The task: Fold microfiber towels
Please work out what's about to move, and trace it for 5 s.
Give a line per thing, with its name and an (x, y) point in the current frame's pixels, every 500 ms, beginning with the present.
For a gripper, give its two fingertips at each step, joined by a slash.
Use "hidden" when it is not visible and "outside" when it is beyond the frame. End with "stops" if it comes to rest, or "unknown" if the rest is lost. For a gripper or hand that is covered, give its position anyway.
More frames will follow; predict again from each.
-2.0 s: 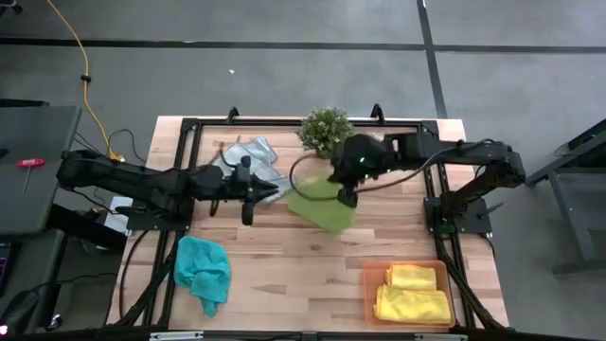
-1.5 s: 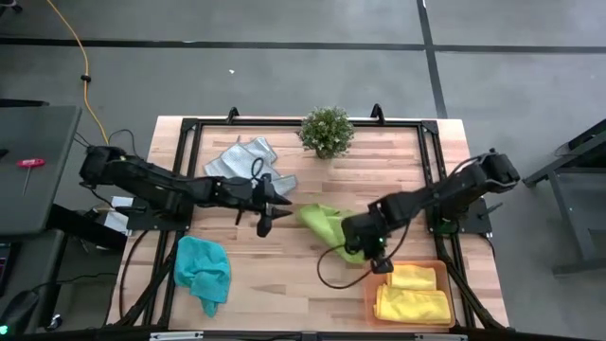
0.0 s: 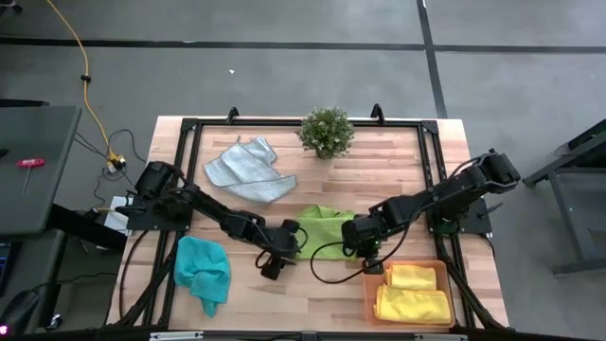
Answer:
green microfiber towel: (326, 233) (326, 233) (322, 232) (312, 217) (307, 181) (308, 166) (309, 171) (309, 186) (307, 205) (308, 215) (310, 220)
robot's left gripper: (300, 255)/(295, 265) (297, 254)/(295, 261) (292, 254)/(292, 254) (280, 205)/(280, 205) (268, 154)/(268, 154) (252, 156)/(252, 156) (256, 148)/(256, 148) (253, 147)/(253, 147) (258, 219)/(258, 219) (260, 267)/(260, 267) (266, 236)/(266, 236)
robot's right gripper: (357, 257)/(357, 257) (356, 257)/(356, 257) (357, 256)/(357, 256) (350, 207)/(350, 207) (361, 158)/(361, 158) (360, 169)/(360, 169) (367, 147)/(367, 147) (366, 155)/(366, 155) (356, 220)/(356, 220) (360, 251)/(360, 251) (358, 232)/(358, 232)

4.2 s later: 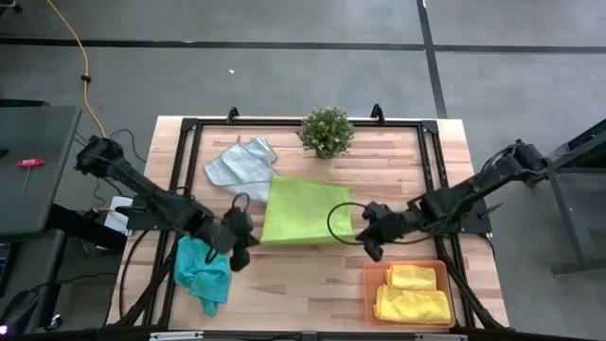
green microfiber towel: (307, 212) (309, 217) (311, 222) (312, 224) (307, 228) stops
robot's left gripper: (259, 244)/(259, 244) (261, 267)/(261, 267) (267, 219)/(267, 219) (270, 211)/(270, 211) (261, 244)/(261, 244) (256, 266)/(256, 266) (264, 230)/(264, 230) (266, 214)/(266, 214) (266, 210)/(266, 210) (265, 204)/(267, 207) (269, 193)/(272, 203)
robot's right gripper: (356, 239)/(356, 239) (360, 252)/(360, 252) (358, 218)/(358, 218) (359, 213)/(359, 213) (356, 235)/(356, 235) (360, 261)/(360, 261) (355, 235)/(355, 235) (351, 219)/(351, 219) (350, 214)/(350, 214) (349, 213)/(351, 212) (351, 209)/(359, 200)

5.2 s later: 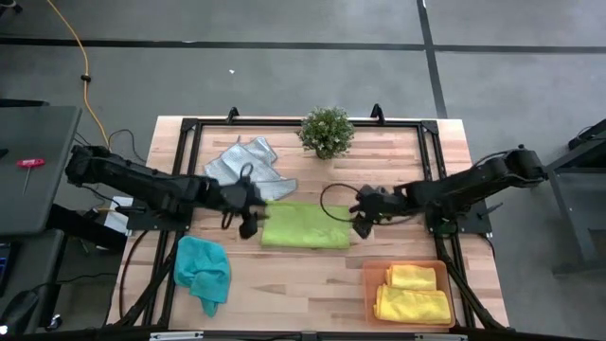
robot's left gripper: (268, 206)/(270, 217) (270, 236)/(267, 248) (270, 239)/(269, 249) (270, 241)/(270, 244) (270, 242)/(270, 242) (272, 238)/(272, 238) (270, 231)/(270, 231) (268, 240)/(268, 240) (270, 224)/(270, 225) stops
robot's right gripper: (350, 221)/(356, 211) (338, 230)/(341, 218) (344, 246)/(341, 232) (339, 255)/(336, 241) (344, 254)/(342, 240) (342, 238)/(342, 238) (346, 230)/(346, 230) (346, 248)/(346, 248) (345, 239)/(345, 239) (344, 232)/(344, 232) (343, 230)/(346, 226)

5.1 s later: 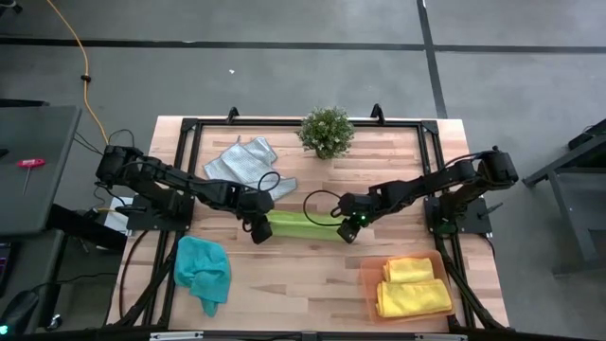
green microfiber towel: (304, 225) (305, 225) (304, 226) (306, 225) (306, 223) (305, 222) (305, 222) (306, 223) (318, 219) (325, 217) (323, 218)
robot's left gripper: (268, 222)/(269, 224) (270, 204)/(273, 212) (275, 224)/(273, 236) (274, 221)/(273, 232) (275, 212)/(275, 223) (269, 212)/(268, 223) (268, 213)/(268, 224) (269, 214)/(269, 224) (275, 213)/(276, 223) (292, 216)/(292, 221) (295, 223)/(295, 223)
robot's right gripper: (342, 229)/(347, 223) (340, 224)/(346, 215) (342, 234)/(343, 223) (337, 237)/(338, 233) (336, 230)/(337, 227) (345, 231)/(355, 224) (339, 230)/(353, 228) (336, 231)/(350, 231) (357, 222)/(358, 222) (366, 210)/(366, 210) (363, 216)/(363, 216)

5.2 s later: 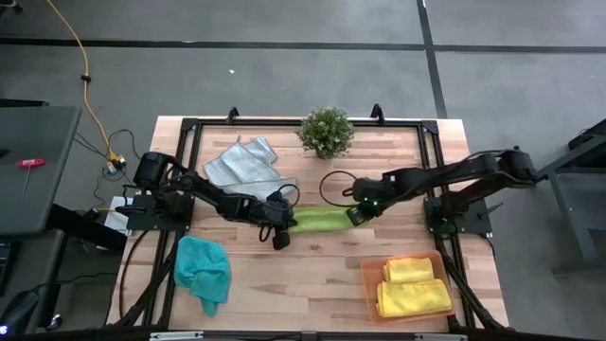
green microfiber towel: (323, 219) (316, 218) (311, 217) stops
robot's left gripper: (295, 223)/(295, 223) (295, 222)/(295, 222) (296, 219)/(296, 220) (283, 217)/(283, 217) (287, 219)/(287, 219) (288, 219)/(288, 219) (288, 218)/(288, 218) (285, 215)/(285, 215) (289, 219)/(288, 224) (294, 223)/(289, 234) (295, 215)/(291, 224)
robot's right gripper: (359, 216)/(359, 216) (329, 217)/(329, 217) (316, 219)/(316, 219) (314, 215)/(314, 215) (314, 214)/(314, 214) (310, 212)/(312, 212) (291, 211)/(296, 212) (310, 207)/(314, 202) (329, 221)/(334, 213) (333, 220)/(337, 211) (333, 218)/(338, 210)

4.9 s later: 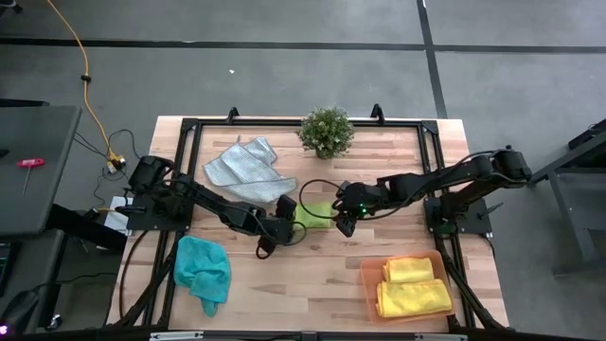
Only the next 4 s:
robot's left gripper: (295, 218)/(290, 227) (295, 216)/(291, 225) (297, 216)/(292, 225) (298, 212)/(293, 221) (297, 215)/(297, 215) (305, 203)/(305, 203) (294, 208)/(294, 208) (287, 214)/(287, 215) (282, 212)/(278, 221)

